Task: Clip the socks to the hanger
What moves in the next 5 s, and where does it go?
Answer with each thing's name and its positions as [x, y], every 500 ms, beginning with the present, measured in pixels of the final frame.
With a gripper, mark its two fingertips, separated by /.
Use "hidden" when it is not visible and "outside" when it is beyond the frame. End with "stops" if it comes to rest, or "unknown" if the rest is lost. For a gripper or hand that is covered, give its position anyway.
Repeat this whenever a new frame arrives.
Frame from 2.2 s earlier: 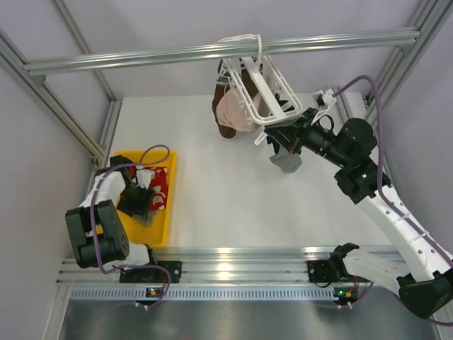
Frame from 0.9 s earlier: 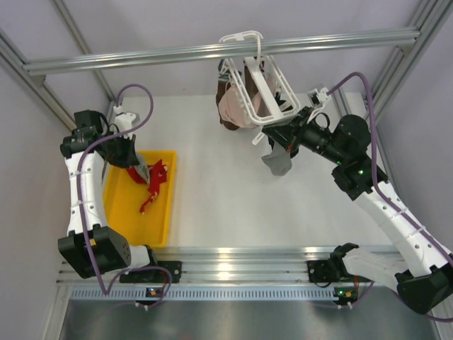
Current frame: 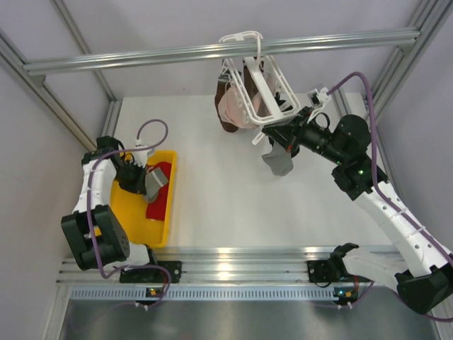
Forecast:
grey sock with white stripes: [154, 184] [146, 193] [144, 194] [143, 194] [142, 191] [142, 191] [143, 191] [150, 181] [175, 153] [217, 158] [233, 160]
white clip hanger: [260, 84] [260, 84] [260, 84] [260, 84] [260, 84] [260, 84] [260, 84] [259, 83] [255, 83] stops
robot's left gripper: [145, 193]/[145, 193] [133, 200]/[140, 205] [145, 184]/[151, 187] [148, 183]/[155, 186] [149, 184]/[150, 184] [148, 180]/[148, 180] [149, 181]/[149, 181] [145, 165]/[145, 165] [156, 136]/[156, 136] [219, 146]/[219, 146] [237, 151]/[237, 151]

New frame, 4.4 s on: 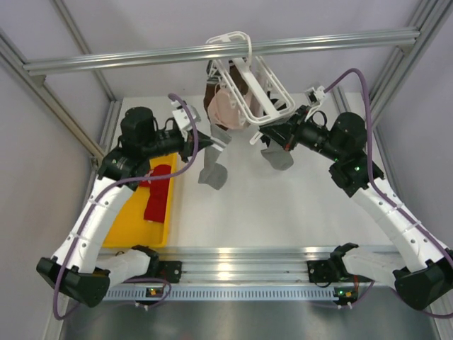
grey sock with white stripes: [215, 158] [231, 160] [238, 158] [240, 155] [243, 154] [249, 155] [255, 166] [255, 185] [255, 192] stops
robot's left gripper: [213, 141]/[213, 141] [236, 151]/[236, 151] [240, 147]/[240, 147] [242, 144]/[242, 144] [245, 144]/[245, 144] [247, 143]/[247, 143] [262, 149]/[262, 149] [245, 139]/[252, 147] [246, 162]/[249, 171] [256, 193]/[251, 209] [266, 212]/[261, 219]
robot's right gripper: [261, 127]/[262, 126] [261, 127]/[262, 126] [261, 126]/[261, 126] [262, 126]/[262, 126] [262, 127]/[263, 126] [257, 133]/[268, 124] [260, 128]/[265, 124] [266, 124]/[268, 122] stops

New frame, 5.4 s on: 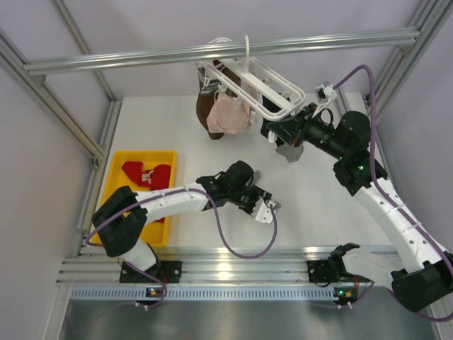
grey sock with white stripes: [255, 192] [254, 192] [248, 195] [237, 177] [244, 165] [247, 167] [249, 166] [250, 162] [249, 160] [250, 159] [254, 159]
robot's left gripper: [269, 201]/[265, 210] [275, 199]/[269, 209] [266, 207]/[266, 207] [250, 162]/[250, 162] [254, 155]/[254, 155] [257, 150]/[257, 150] [256, 149]/[256, 149] [257, 146]/[257, 146] [258, 140]/[258, 140] [259, 140]/[259, 140] [260, 136]/[260, 138]
robot's right gripper: [269, 123]/[271, 122] [269, 123]/[271, 122] [269, 124]/[271, 122] [268, 124]/[269, 122] [264, 126]/[266, 124] [263, 125]/[264, 123] [262, 125]/[263, 124] [261, 126]/[262, 124] [261, 127]/[262, 125] [258, 135]/[263, 123] [258, 140]/[261, 135]

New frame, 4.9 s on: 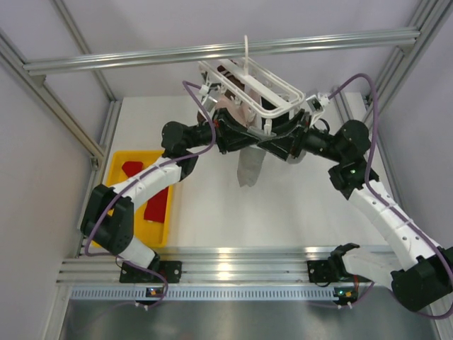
grey sock with white stripes: [252, 159] [258, 160] [266, 158] [268, 161] [268, 160] [271, 153] [276, 157] [285, 152] [280, 151] [280, 148] [289, 141]
white clip hanger: [252, 86] [252, 86] [251, 86] [253, 86] [252, 86] [252, 86] [255, 85] [262, 85] [257, 84] [252, 83] [256, 84]
robot's left gripper: [260, 137]/[260, 138] [255, 133]/[255, 139] [232, 125]/[241, 141] [244, 119]/[255, 136] [252, 114]/[258, 122] [261, 122]/[263, 126] [266, 120]/[268, 124] [275, 122]/[277, 126] [271, 123]/[273, 127] [275, 121]/[277, 125] [280, 120]/[282, 124]
robot's right gripper: [258, 141]/[262, 134] [260, 139]/[261, 136] [266, 139]/[267, 137] [267, 141]/[268, 138] [268, 140]/[269, 137] [277, 132]/[286, 122] [294, 130]/[302, 120] [273, 131]/[276, 128] [280, 125]/[289, 118] [276, 121]/[286, 115] [283, 111]/[289, 110]

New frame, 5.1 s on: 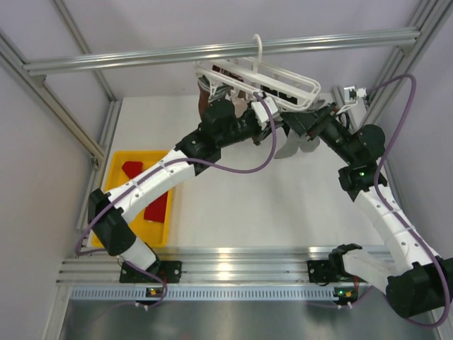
grey sock with white stripes: [290, 140] [294, 141] [287, 153] [295, 149] [290, 147] [295, 151] stops
red patterned sock: [158, 193] [158, 193] [158, 193] [158, 193] [158, 193] [158, 193] [158, 194] [158, 195] [155, 191] [149, 184] [125, 185]
red patterned sock: [138, 174] [138, 174] [138, 174] [138, 174] [138, 174] [138, 174] [138, 174] [138, 174] [139, 176] [140, 180] [134, 187]
robot's left gripper: [281, 120]/[283, 124] [282, 121]/[284, 125] [280, 122]/[287, 135] [221, 134]/[231, 143] [144, 165]/[156, 165] [147, 201]/[152, 208] [154, 199]/[151, 208] [158, 209]/[152, 219] [160, 216]/[160, 216] [154, 189]/[154, 189] [114, 173]/[114, 173]

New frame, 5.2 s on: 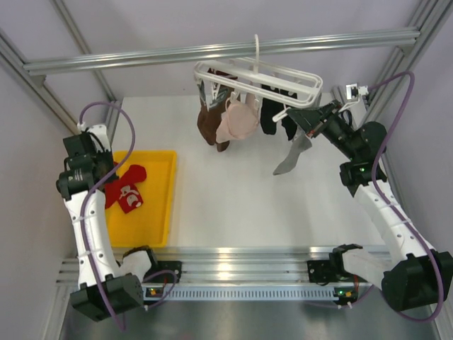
red patterned sock: [114, 187] [134, 195] [139, 194] [143, 195] [143, 195] [143, 194] [142, 192] [144, 178] [173, 162] [217, 156] [250, 153]
robot's left gripper: [110, 174]/[110, 174] [143, 180]/[145, 179] [149, 169]/[162, 172] [155, 179]/[163, 186] [152, 183]/[160, 191] [149, 179]/[156, 187] [153, 185]/[154, 187] [152, 167]/[152, 167] [173, 145]/[173, 145] [240, 156]/[240, 156] [263, 152]/[263, 152]

